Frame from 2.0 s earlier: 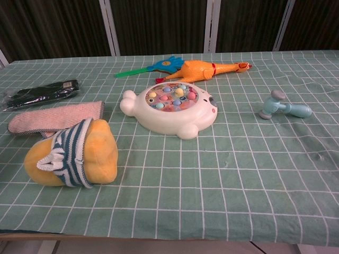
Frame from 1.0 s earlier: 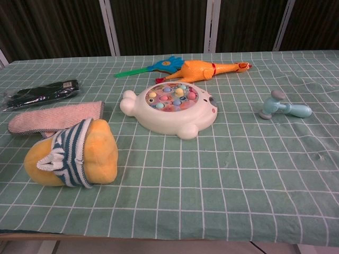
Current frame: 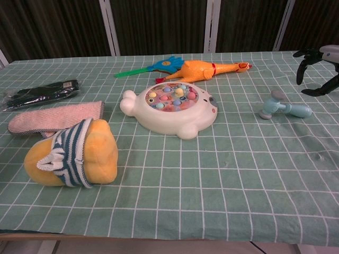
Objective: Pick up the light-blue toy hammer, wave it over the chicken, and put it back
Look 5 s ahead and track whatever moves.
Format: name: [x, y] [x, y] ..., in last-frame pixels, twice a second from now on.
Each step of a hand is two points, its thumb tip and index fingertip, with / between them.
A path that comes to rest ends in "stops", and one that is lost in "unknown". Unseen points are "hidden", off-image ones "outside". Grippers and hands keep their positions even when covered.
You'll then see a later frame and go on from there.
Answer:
light-blue toy hammer: [284, 106] [284, 106] [284, 106] [284, 106] [284, 106] [283, 106] [283, 107] [281, 107] [279, 107] [283, 97] [270, 66]
five-fingered robot hand: [302, 92]/[299, 84] [292, 102]/[288, 94] [283, 106]/[279, 96] [281, 108]/[279, 99] [281, 109]/[279, 100] [280, 109]/[280, 102] [279, 109]/[280, 103] [277, 109]/[279, 104] [274, 109]/[277, 104] [278, 99]/[281, 94] [265, 71]/[268, 64]

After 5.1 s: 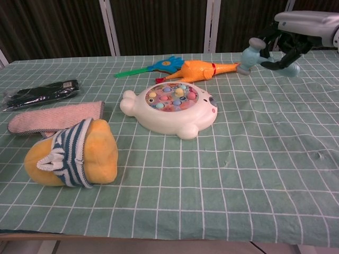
light-blue toy hammer: [266, 59] [221, 51] [201, 61] [194, 71] [193, 77] [195, 72] [211, 72] [210, 81] [215, 74] [241, 73] [270, 102]
five-fingered robot hand: [261, 64]/[264, 57] [214, 55]/[213, 47] [194, 65]/[192, 57] [189, 76]/[186, 68] [188, 81]/[185, 73] [189, 77]/[187, 69] [205, 76]/[202, 69] [203, 84]/[201, 77] [208, 78]/[206, 70] [234, 77]/[234, 68] [263, 106]/[265, 98]

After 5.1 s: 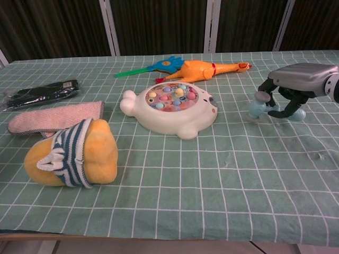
light-blue toy hammer: [275, 109] [270, 115] [271, 117] [274, 116] [275, 117] [277, 117] [275, 115] [272, 112] [270, 109] stops
five-fingered robot hand: [268, 113]/[271, 105] [264, 119]/[268, 112] [266, 121]/[271, 114] [269, 121]/[273, 113] [271, 122]/[269, 112] [275, 122]/[273, 111] [280, 120]/[277, 110] [277, 116]/[278, 107] [271, 111]/[276, 102] [272, 109]/[276, 100] [288, 99]/[287, 87]

